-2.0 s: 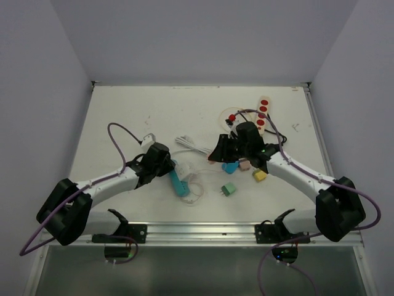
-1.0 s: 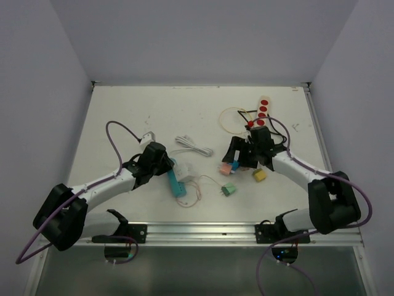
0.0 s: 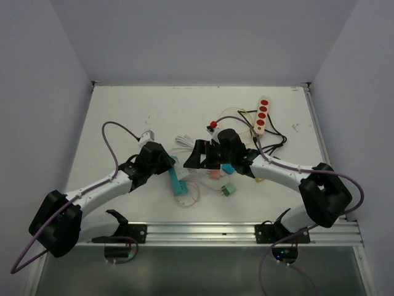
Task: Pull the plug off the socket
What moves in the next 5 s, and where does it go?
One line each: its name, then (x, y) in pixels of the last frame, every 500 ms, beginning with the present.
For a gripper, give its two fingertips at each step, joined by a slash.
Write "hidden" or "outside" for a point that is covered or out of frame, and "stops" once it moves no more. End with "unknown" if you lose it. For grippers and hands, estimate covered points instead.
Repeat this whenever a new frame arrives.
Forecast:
teal power strip: (177, 176) (178, 175) (178, 176) (178, 178) (178, 179) (180, 177) (187, 169) (189, 164) (190, 165) (192, 164) (193, 161)
white cube plug adapter: (185, 170) (187, 168) (186, 168) (186, 170) (186, 171) (188, 169) (195, 161) (197, 157) (198, 157) (200, 156) (201, 154)
robot's left gripper: (169, 163)/(174, 161) (170, 161)/(175, 159) (169, 162)/(178, 158) (169, 166)/(181, 159) (174, 166)/(178, 163) (175, 163)/(180, 160) (181, 155)/(186, 153) (183, 149)/(188, 147) (183, 151)/(188, 148) (185, 149)/(190, 147) (186, 146)/(191, 143)
robot's right gripper: (184, 165)/(199, 166) (182, 171)/(195, 172) (183, 171)/(192, 171) (183, 174)/(192, 172) (182, 175)/(191, 173) (186, 172)/(195, 170) (195, 165)/(203, 163) (197, 160)/(205, 157) (197, 160)/(206, 158) (200, 160)/(208, 157) (201, 156)/(209, 154)

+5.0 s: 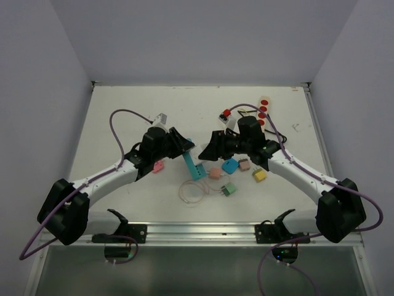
teal power strip: (193, 161) (193, 159) (192, 161) (181, 162) (179, 162) (179, 163) (179, 164) (179, 165) (182, 166) (187, 162) (187, 158)
white cube plug adapter: (201, 154) (200, 152) (200, 153) (189, 155) (187, 155) (187, 156) (187, 157) (188, 159) (191, 160) (197, 157) (201, 151)
robot's left gripper: (186, 146)/(191, 144) (184, 146)/(189, 143) (184, 147)/(189, 144) (176, 148)/(181, 145) (172, 149)/(177, 146) (173, 149)/(178, 147) (174, 150)/(179, 148) (172, 152)/(177, 149) (176, 149)/(181, 147) (182, 147)/(187, 145) (182, 144)/(187, 142)
robot's right gripper: (201, 156)/(209, 154) (201, 154)/(209, 152) (201, 155)/(208, 153) (202, 153)/(212, 152) (197, 159)/(209, 157) (188, 156)/(202, 153) (179, 162)/(191, 158) (182, 163)/(191, 160) (185, 162)/(194, 159) (193, 159)/(202, 158) (192, 156)/(202, 153)

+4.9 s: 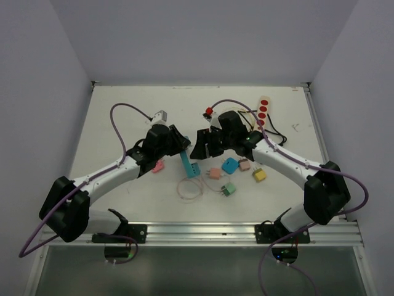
teal power strip: (188, 158) (175, 162) (170, 163) (178, 138) (177, 135) (173, 139) (166, 146) (158, 157) stops
white cube plug adapter: (199, 152) (214, 147) (223, 146) (225, 152) (223, 154) (220, 155) stops
robot's left gripper: (182, 144)/(188, 141) (169, 149)/(175, 146) (164, 148)/(170, 146) (175, 121)/(180, 119) (176, 122)/(180, 120) (165, 132)/(179, 126) (150, 128)/(168, 123) (108, 115)/(132, 108) (54, 135)/(81, 122) (50, 143)/(77, 129) (58, 142)/(85, 129)
robot's right gripper: (192, 156)/(202, 153) (206, 151)/(216, 150) (215, 150)/(225, 149) (220, 157)/(231, 157) (212, 157)/(222, 158) (214, 154)/(229, 155) (222, 135)/(241, 135) (273, 126)/(299, 130) (322, 153)/(351, 160) (317, 159)/(347, 164) (319, 159)/(349, 164)

